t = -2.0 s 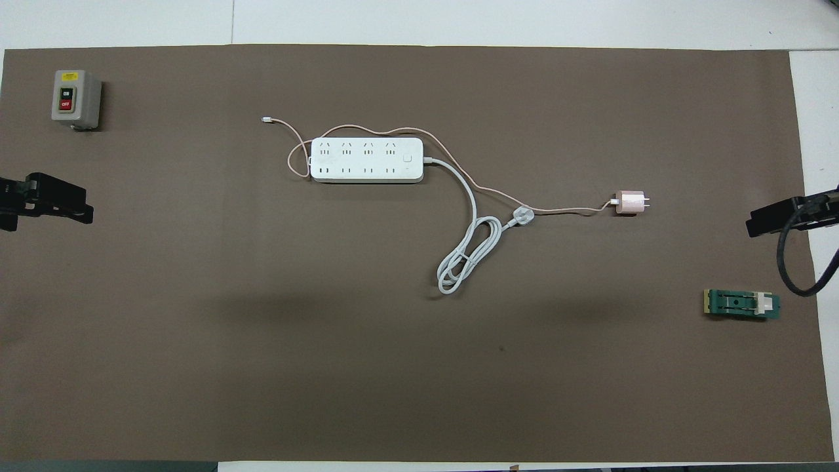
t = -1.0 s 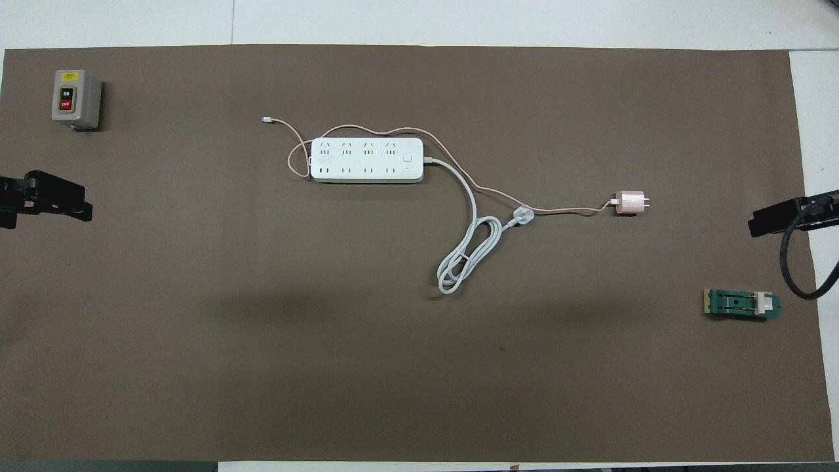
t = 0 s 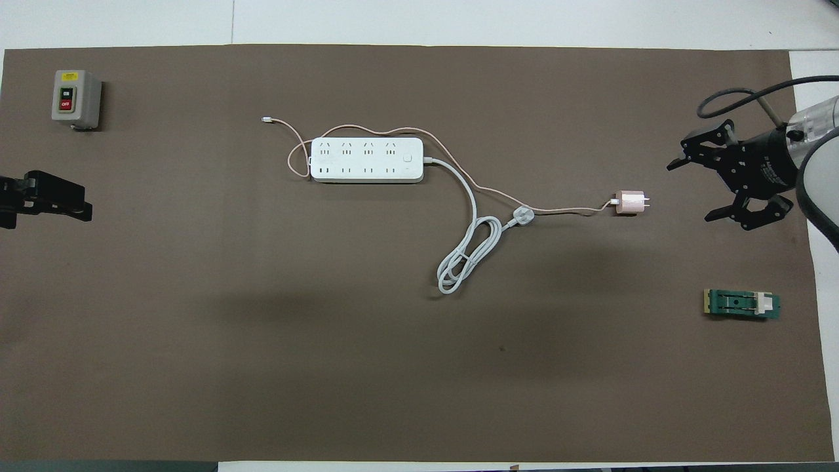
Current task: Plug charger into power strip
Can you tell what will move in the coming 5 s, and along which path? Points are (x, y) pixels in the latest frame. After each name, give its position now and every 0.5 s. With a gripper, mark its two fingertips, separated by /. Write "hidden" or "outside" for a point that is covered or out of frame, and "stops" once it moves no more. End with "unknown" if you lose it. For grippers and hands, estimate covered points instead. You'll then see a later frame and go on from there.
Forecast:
pink charger: (631, 202) (631, 202) (631, 202) (631, 202) (631, 203) (627, 205) (617, 204) (587, 175) (527, 167) (456, 180) (416, 194)
robot's left gripper: (83, 213)/(12, 220) (96, 196)/(30, 206) (130, 183)/(85, 203) (155, 175)/(134, 202) (184, 172)/(184, 201) (202, 168)/(215, 195) (233, 175)/(253, 192) (273, 197)/(289, 208) (311, 201)/(323, 211) (370, 215)/(375, 225) (386, 204)/(389, 216)
robot's right gripper: (700, 210)/(671, 161) (661, 214)/(650, 165) (642, 215)/(638, 170) (642, 226)/(637, 182) (634, 226)/(630, 186) (630, 221)/(627, 196) (618, 217)/(614, 194) (587, 189)/(583, 163) (512, 185)/(508, 156) (440, 201)/(435, 170) (418, 209)/(415, 179)

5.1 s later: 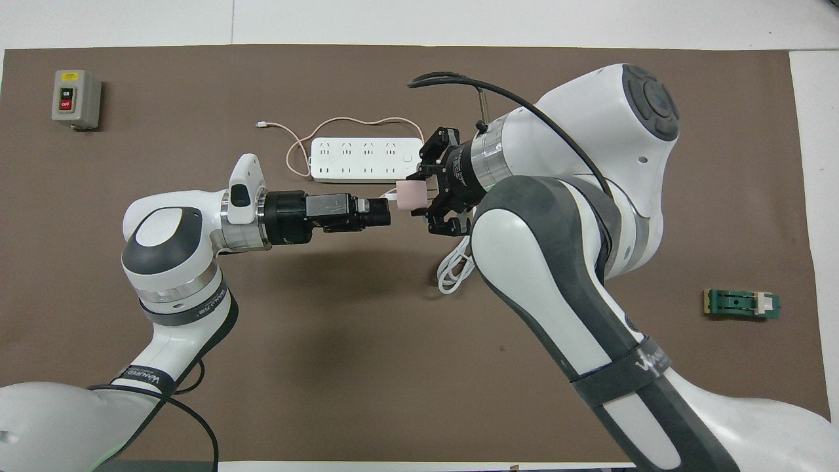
pink charger: (412, 195) (411, 197) (409, 201) (409, 200) (404, 190) (340, 138) (267, 125) (186, 94) (138, 66) (199, 78) (264, 124)
robot's left gripper: (387, 202)/(389, 213) (390, 194)/(390, 206) (403, 195)/(401, 206) (410, 199)/(409, 203) (408, 191)/(407, 195) (358, 142)/(357, 146) (268, 128)/(259, 126) (185, 97)/(173, 83) (101, 60)/(95, 39) (207, 93)/(203, 74) (275, 139)/(268, 123)
robot's right gripper: (417, 211)/(414, 180) (418, 215)/(414, 185) (415, 218)/(411, 188) (416, 217)/(412, 188) (414, 212)/(410, 181) (417, 214)/(411, 159) (471, 201)/(465, 141) (578, 186)/(557, 127) (655, 185)/(613, 138) (722, 163)/(657, 147) (789, 159)/(717, 165)

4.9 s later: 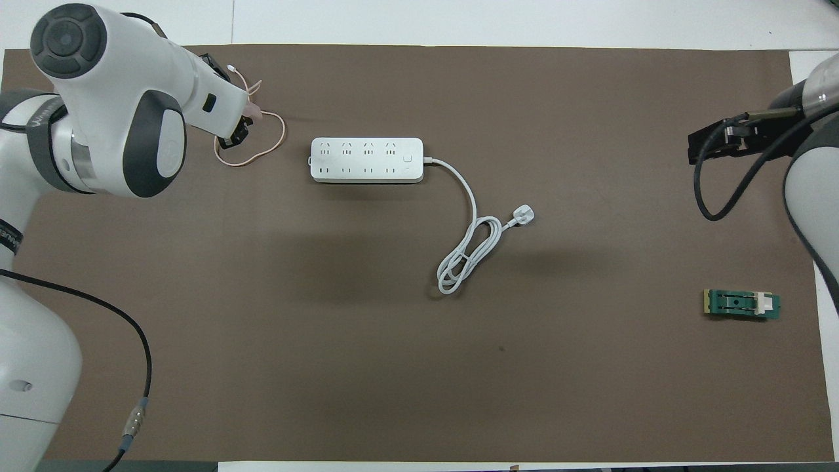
pink charger: (246, 113) (297, 145) (313, 155) hidden hidden hidden hidden hidden hidden hidden hidden
robot's left gripper: (257, 129)/(251, 113) (304, 156)/(298, 141) (318, 162)/(313, 148) (320, 164)/(315, 150) stops
robot's right gripper: (769, 152)/(698, 156) (807, 190)/(734, 197) (799, 210)/(728, 216) (807, 211)/(736, 215) stops

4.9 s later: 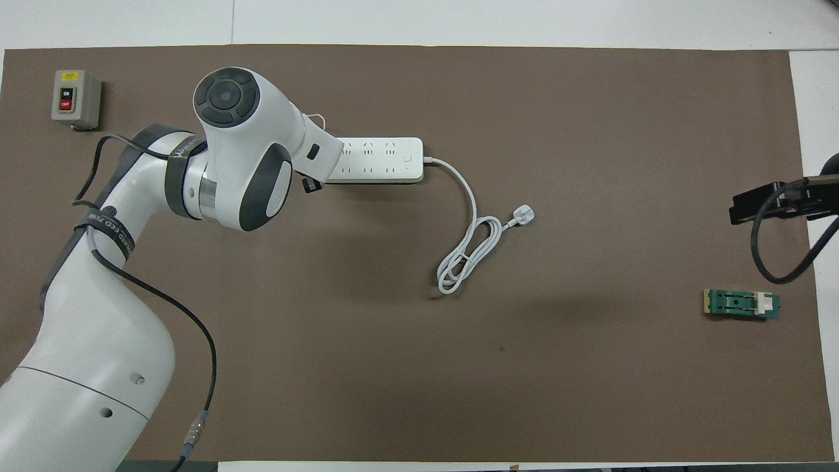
robot's left gripper: (320, 169)/(316, 155) (320, 172)/(316, 157) (319, 173)/(318, 157) (319, 173)/(317, 157) (320, 174)/(319, 159) (320, 172)/(319, 158) (320, 173)/(321, 158) (320, 173)/(322, 157) (319, 183)/(324, 140) (304, 171)/(307, 125) (257, 182)/(255, 128)

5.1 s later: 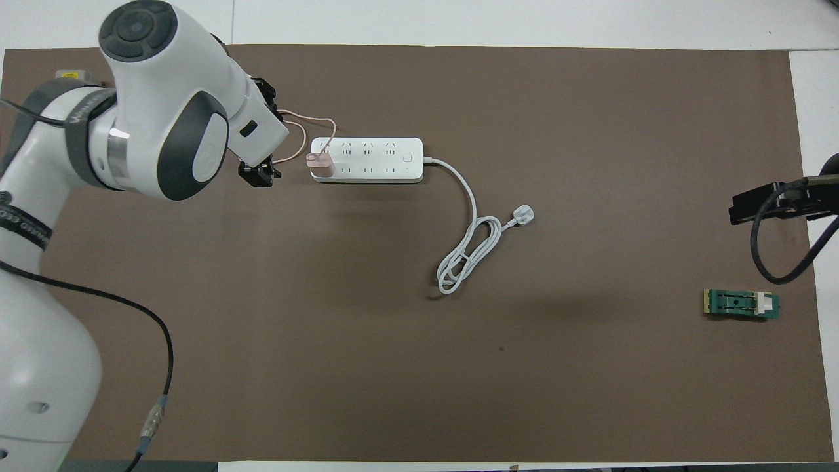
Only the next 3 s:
robot's left gripper: (244, 188)/(240, 132) (139, 241)/(108, 181) (30, 271)/outside outside (31, 277)/outside (71, 244)/outside (68, 223)/outside

